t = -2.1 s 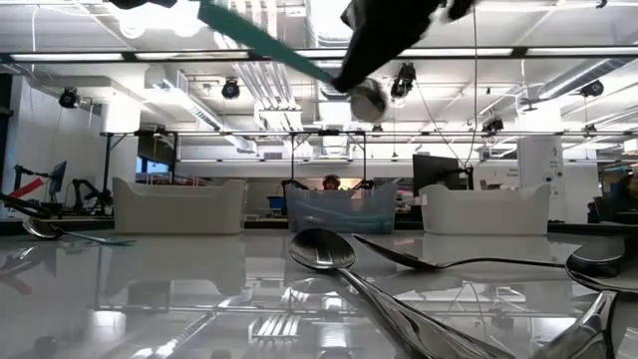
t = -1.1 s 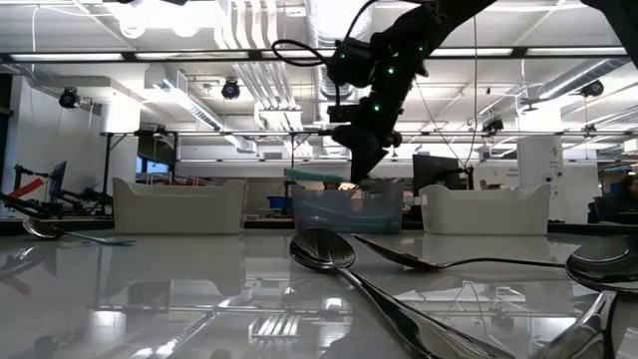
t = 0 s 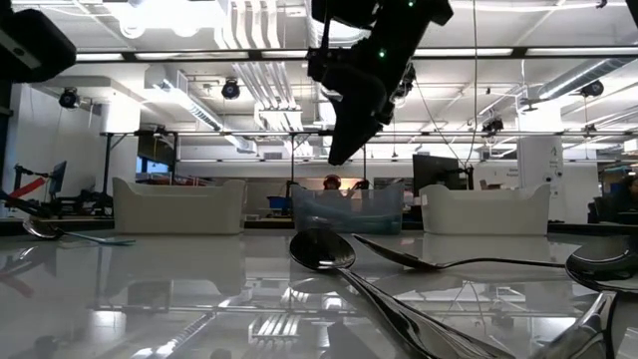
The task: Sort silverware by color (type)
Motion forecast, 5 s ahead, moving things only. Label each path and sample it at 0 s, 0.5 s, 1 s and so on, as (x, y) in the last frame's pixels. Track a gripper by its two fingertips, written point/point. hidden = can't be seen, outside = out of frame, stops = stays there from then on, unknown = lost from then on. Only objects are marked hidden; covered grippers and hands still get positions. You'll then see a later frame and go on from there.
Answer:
thin-handled fork: hidden hidden hidden hidden hidden hidden (124, 138) (164, 129) (192, 132) (194, 148) (195, 161)
robot's left gripper: outside outside outside outside outside outside (25, 167)/(25, 167) (185, 125)/(185, 125) (193, 142)/(193, 142) (196, 161)/(196, 161) (195, 161)/(195, 161)
robot's right gripper: (336, 163)/(340, 162) (335, 159)/(340, 160) (336, 159)/(341, 160) (335, 158)/(342, 159) (336, 157)/(342, 159) (335, 157)/(342, 159) (335, 157)/(342, 159) (336, 158)/(343, 159) (354, 163)/(360, 165) (372, 181)/(376, 179) (368, 181)/(372, 177)

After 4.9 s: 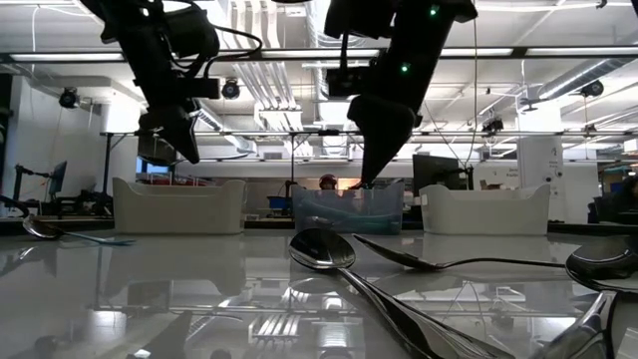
robot's left gripper: (195, 161)/(195, 161) (189, 163)/(189, 163) (196, 166)/(196, 167) (191, 172)/(189, 171) (124, 168)/(117, 161) (103, 178)/(96, 175) (106, 183)/(87, 176) (109, 189)/(90, 185) (50, 222)/(27, 222) (82, 232)/(65, 236) (80, 254)/(72, 256)
robot's right gripper: (369, 181)/(372, 177) (363, 166)/(369, 162) (363, 165)/(369, 160) (367, 168)/(372, 163) (370, 176)/(375, 171) (387, 193)/(391, 188) (384, 191)/(387, 186) (358, 120)/(362, 117) (375, 114)/(378, 112) (375, 119)/(379, 118) (377, 123)/(381, 121)

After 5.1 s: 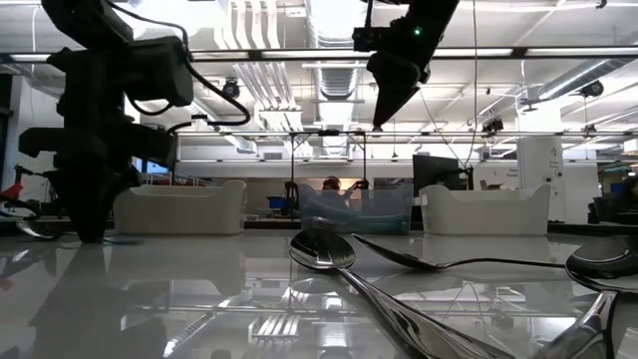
spoon with thin light-blue handle: (73, 235) (135, 205) (197, 174) hidden hidden hidden hidden hidden hidden hidden hidden
robot's left gripper: (80, 255)/(75, 255) (116, 214)/(116, 214) (191, 178)/(191, 178) (198, 182)/(198, 182) (199, 184)/(200, 185) (226, 141)/(227, 130) (47, 148)/(50, 136) outside outside outside outside
robot's right gripper: (378, 124)/(381, 122) (378, 125)/(382, 122) (379, 125)/(382, 122) (380, 127)/(383, 124) (380, 128)/(383, 125) (388, 136)/(390, 133) (396, 147)/(397, 143) (397, 148)/(397, 144) (404, 157)/(405, 152) stops

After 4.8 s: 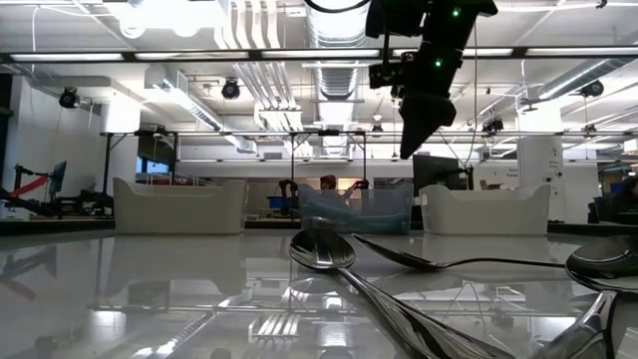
teal-handled spoon: hidden (96, 177) (196, 131) (265, 103) (286, 103) (307, 102) (322, 109) (332, 121) (342, 133) (353, 182) (357, 207)
robot's left gripper: outside (149, 161)/(151, 160) (243, 114)/(245, 113) (282, 83)/(283, 82) (307, 89)/(309, 89) (316, 90)/(317, 89) (317, 90)/(319, 89) (317, 88)/(319, 87) (313, 94)/(322, 90) (319, 103)/(327, 99) (303, 110)/(311, 107)
robot's right gripper: (404, 156)/(404, 152) (367, 156)/(365, 158) (312, 116)/(315, 125) (311, 113)/(313, 124) (308, 109)/(312, 122) (307, 106)/(311, 119) (306, 104)/(309, 113) (308, 108)/(308, 109) (342, 144)/(343, 144) (365, 195)/(367, 193) (371, 160)/(376, 159)

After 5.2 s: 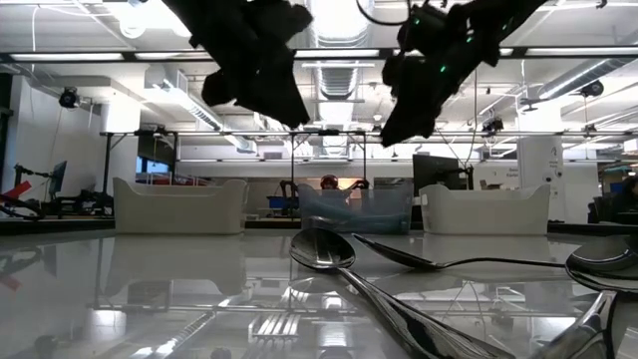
silver fork: (461, 259) (461, 259) (461, 259) (464, 257) (473, 230) (476, 187) (470, 168) hidden hidden hidden hidden
robot's left gripper: (296, 123)/(303, 120) (285, 128)/(287, 119) (236, 116)/(235, 104) (185, 86)/(177, 68) (179, 84)/(169, 66) (198, 92)/(192, 77) (235, 100)/(233, 91) (239, 103)/(239, 95) (239, 103)/(238, 95) (239, 104)/(239, 97) (243, 101)/(243, 93)
robot's right gripper: (380, 139)/(382, 144) (436, 140)/(429, 151) (474, 215)/(457, 223) (467, 268)/(451, 264) (477, 276)/(477, 276) (452, 152)/(452, 152) (457, 152)/(457, 152) (470, 172)/(471, 171) (502, 162)/(504, 162) outside outside

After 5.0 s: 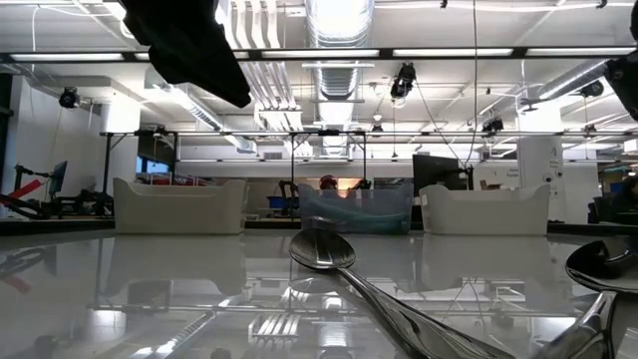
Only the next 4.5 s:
silver spoon: hidden hidden hidden hidden hidden (497, 154) (481, 175) hidden hidden hidden
robot's left gripper: (243, 101)/(243, 93) (243, 101)/(242, 93) (244, 101)/(242, 94) (244, 100)/(243, 93) (249, 95)/(248, 88) (254, 94)/(254, 86) (254, 95)/(255, 86) (199, 58)/(175, 40) (270, 162)/(239, 165) (355, 246)/(320, 255)
robot's right gripper: outside outside outside outside (594, 157)/(594, 157) (499, 154)/(499, 154) (484, 176)/(485, 173) (475, 176)/(480, 174) (479, 162)/(483, 162) (514, 162)/(516, 162)

